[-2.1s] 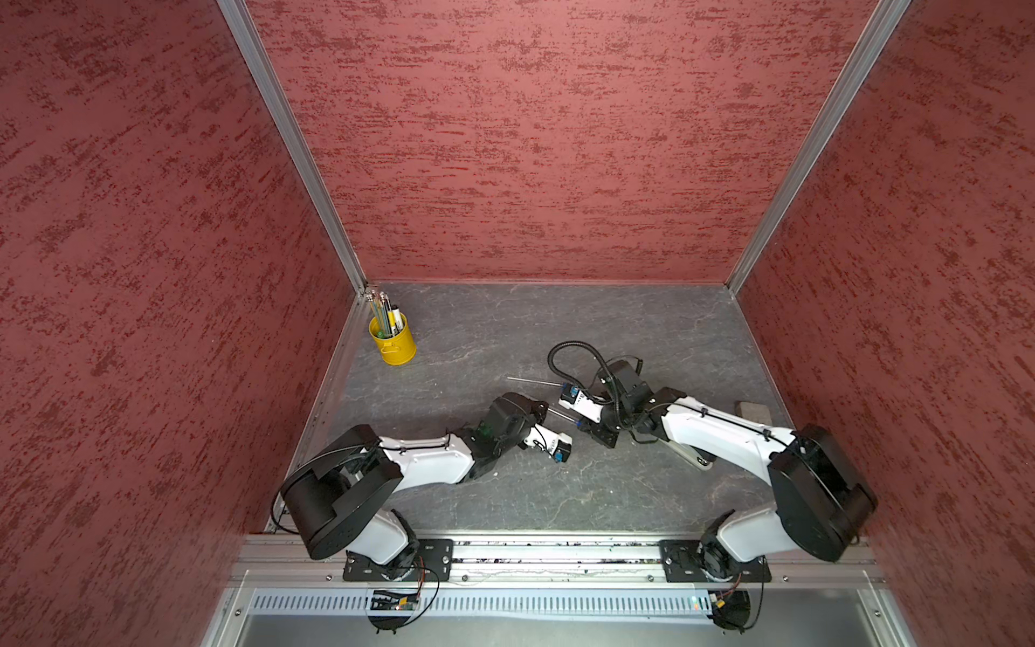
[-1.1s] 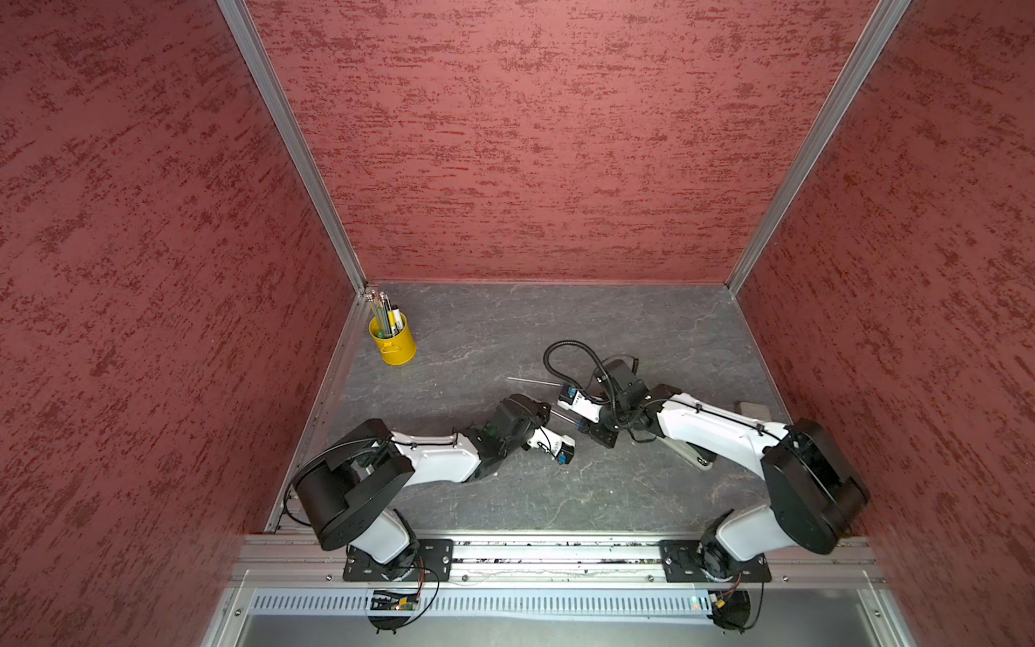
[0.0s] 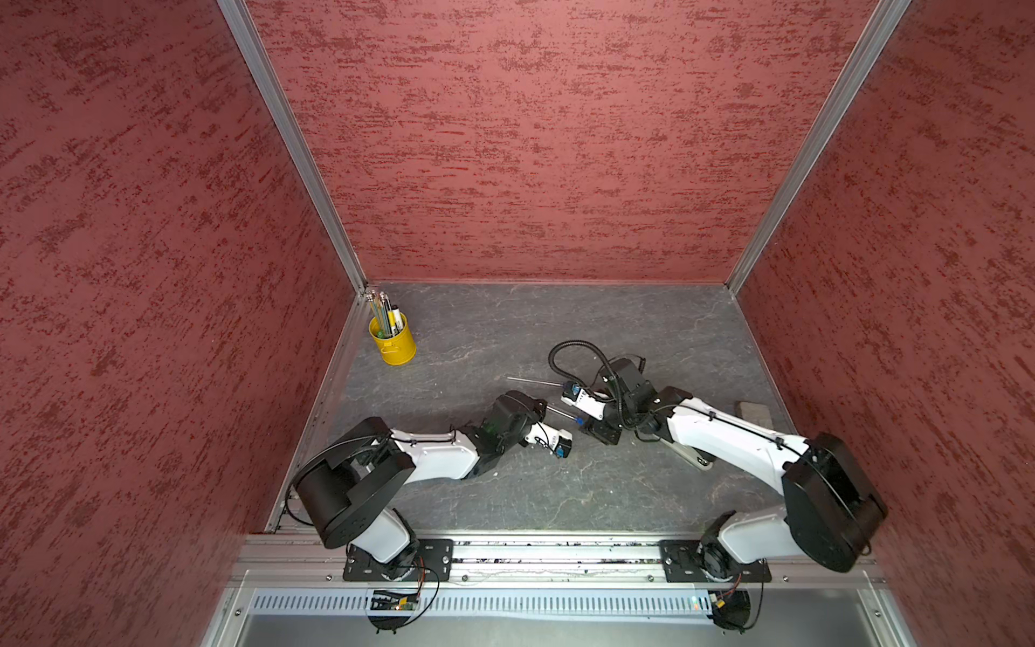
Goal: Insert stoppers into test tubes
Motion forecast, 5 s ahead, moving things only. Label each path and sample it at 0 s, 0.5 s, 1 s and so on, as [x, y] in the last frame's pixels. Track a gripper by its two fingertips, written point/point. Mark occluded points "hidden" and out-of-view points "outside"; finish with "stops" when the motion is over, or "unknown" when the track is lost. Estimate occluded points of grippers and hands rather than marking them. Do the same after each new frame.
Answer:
robot's left gripper: [544, 402]/[542, 406] [537, 405]/[535, 411] [534, 405]/[533, 412] [530, 410]/[529, 416] [529, 408]/[527, 416] [529, 403]/[528, 417] [529, 400]/[528, 415] [531, 377]/[534, 410] [490, 331]/[517, 365] [421, 342]/[462, 348] [411, 362]/[451, 364]
robot's right gripper: [581, 431]/[588, 409] [587, 425]/[595, 404] [587, 424]/[596, 403] [587, 424]/[596, 403] [588, 424]/[596, 403] [588, 425]/[597, 404] [588, 425]/[597, 404] [588, 413]/[604, 386] [605, 363]/[640, 341] [666, 355]/[709, 357] [683, 360]/[727, 368]

